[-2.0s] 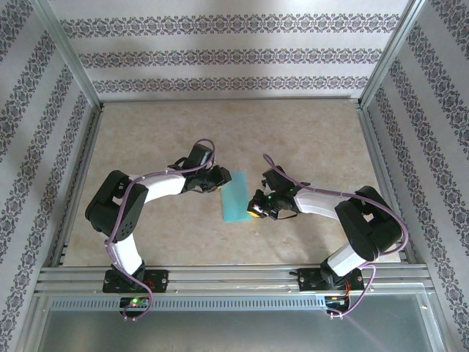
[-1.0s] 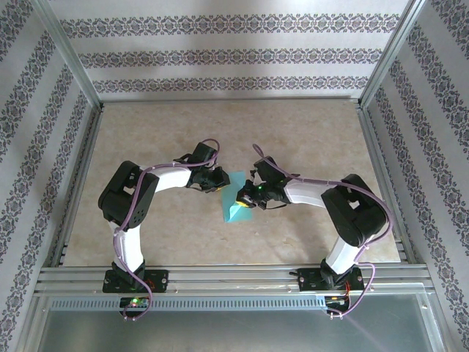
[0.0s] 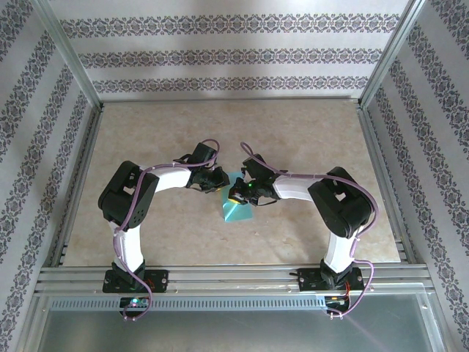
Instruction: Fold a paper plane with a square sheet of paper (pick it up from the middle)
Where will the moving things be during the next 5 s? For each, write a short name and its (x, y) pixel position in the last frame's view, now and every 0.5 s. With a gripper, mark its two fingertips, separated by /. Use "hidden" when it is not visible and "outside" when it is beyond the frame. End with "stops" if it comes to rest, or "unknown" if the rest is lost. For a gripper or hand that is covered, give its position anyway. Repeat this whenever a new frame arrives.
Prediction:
robot's left gripper: (225, 186)/(228, 184) (225, 186)/(228, 185) (225, 186)/(228, 185) (225, 186)/(228, 185) (215, 176)/(218, 174) (202, 176)/(206, 174) (221, 191)/(222, 191) (224, 200)/(224, 200) (224, 200)/(224, 200) (224, 200)/(225, 200) (226, 196)/(226, 196)
robot's right gripper: (230, 198)/(230, 198) (231, 200)/(231, 200) (230, 200)/(230, 200) (230, 200)/(230, 200) (228, 199)/(231, 201) (223, 195)/(231, 200) (230, 200)/(230, 201) (230, 200)/(230, 200) (231, 199)/(231, 199) (237, 198)/(237, 198) (242, 200)/(242, 200)

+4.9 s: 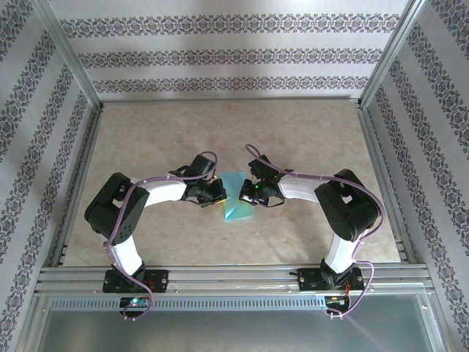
robot's left gripper: (225, 199)/(226, 199) (233, 205)/(234, 205) (231, 214)/(233, 213) (231, 214)/(233, 214) (231, 215)/(231, 215) (231, 215)/(231, 215) (231, 215)/(231, 215) (230, 214)/(230, 214) (230, 216)/(231, 216) (218, 224)/(218, 224) (228, 210)/(228, 210)
robot's right gripper: (242, 200)/(242, 200) (242, 200)/(242, 200) (242, 200)/(242, 200) (242, 200)/(242, 200) (242, 200)/(242, 200) (239, 190)/(239, 190) (234, 204)/(234, 204) stops

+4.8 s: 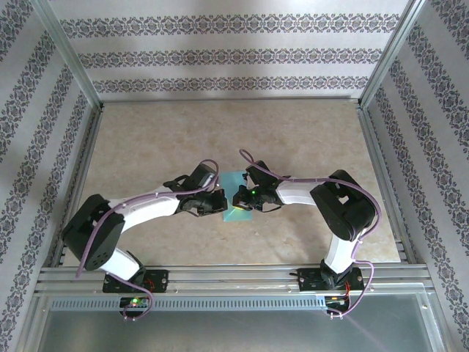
robot's left gripper: (226, 208)/(226, 208) (227, 213)/(227, 213) (227, 214)/(227, 214) (226, 214)/(227, 214) (227, 214)/(227, 214) (227, 214)/(227, 214) (229, 211)/(230, 211) (232, 210)/(233, 210) (223, 217)/(223, 217) (230, 197)/(231, 197) (225, 195)/(225, 195)
robot's right gripper: (235, 205)/(235, 205) (234, 204)/(234, 204) (234, 205)/(234, 205) (239, 201)/(239, 201) (251, 186)/(251, 186) (236, 201)/(236, 201) (236, 200)/(237, 200) (236, 200)/(236, 200) (236, 200)/(236, 200) (241, 187)/(246, 190) (246, 191)/(252, 196)

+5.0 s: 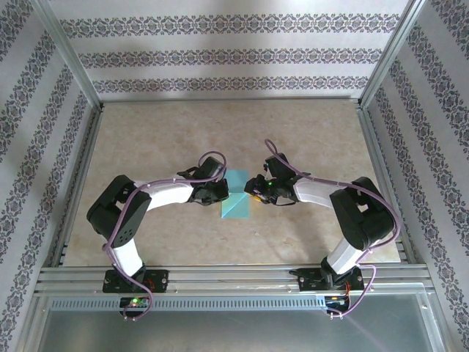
teal folded paper: (234, 194) (234, 194) (234, 194) (235, 194) (238, 185) (237, 173) (232, 160) (230, 162) (215, 163) (200, 167) (205, 177)
robot's left gripper: (225, 195)/(225, 195) (223, 198)/(223, 198) (223, 198)/(223, 198) (223, 198)/(223, 198) (218, 194)/(219, 193) (214, 179)/(225, 170) (225, 175)/(235, 165) (228, 171)/(230, 168) (214, 168)/(214, 168) (193, 170)/(194, 170) (208, 183)/(212, 185)
robot's right gripper: (246, 191)/(252, 196) (241, 193)/(247, 197) (240, 193)/(245, 196) (236, 194)/(240, 197) (236, 192)/(236, 192) (240, 166)/(240, 166) (235, 160)/(235, 160) (236, 161)/(237, 161) (259, 154)/(265, 163) (280, 157)/(298, 166) (286, 166)/(306, 175)

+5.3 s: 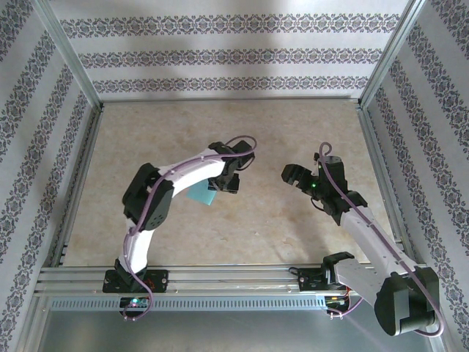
teal folded paper: (209, 180) (209, 180) (208, 180) (210, 181) (217, 183) (240, 183) stops
robot's left gripper: (216, 188)/(228, 190) (169, 171)/(189, 158) (151, 175)/(169, 160) (148, 174)/(167, 159) (149, 174)/(168, 159) (163, 176)/(180, 162) (196, 189)/(213, 178) (211, 193)/(221, 186) (219, 201)/(226, 196) (221, 203)/(228, 199) (223, 204)/(229, 200)
robot's right gripper: (286, 171)/(305, 180) (235, 176)/(256, 180) (195, 183)/(215, 187) (184, 184)/(203, 190) (199, 191)/(216, 195) (224, 186)/(243, 187) (238, 183)/(250, 189) (238, 189)/(250, 195) stops

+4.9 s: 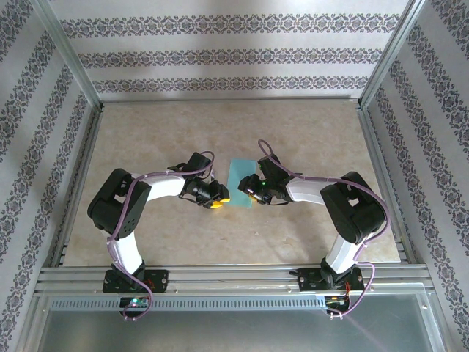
teal folded paper: (240, 183) (241, 183) (241, 183) (241, 182) (240, 182) (240, 182) (240, 181) (239, 181) (238, 180) (232, 187) (228, 192)
robot's left gripper: (223, 204)/(229, 200) (227, 200)/(232, 198) (230, 195)/(233, 193) (230, 188)/(230, 188) (230, 187)/(230, 187) (231, 184)/(231, 184) (231, 185)/(231, 185) (231, 185)/(231, 185) (226, 182)/(228, 180) (218, 176)/(223, 170) (227, 179)/(231, 177)
robot's right gripper: (240, 190)/(249, 196) (241, 190)/(249, 196) (241, 190)/(249, 196) (240, 190)/(249, 196) (241, 184)/(256, 186) (236, 203)/(251, 190) (233, 201)/(244, 187) (233, 192)/(238, 187) (234, 195)/(234, 195) (232, 201)/(232, 201) (228, 211)/(228, 211)

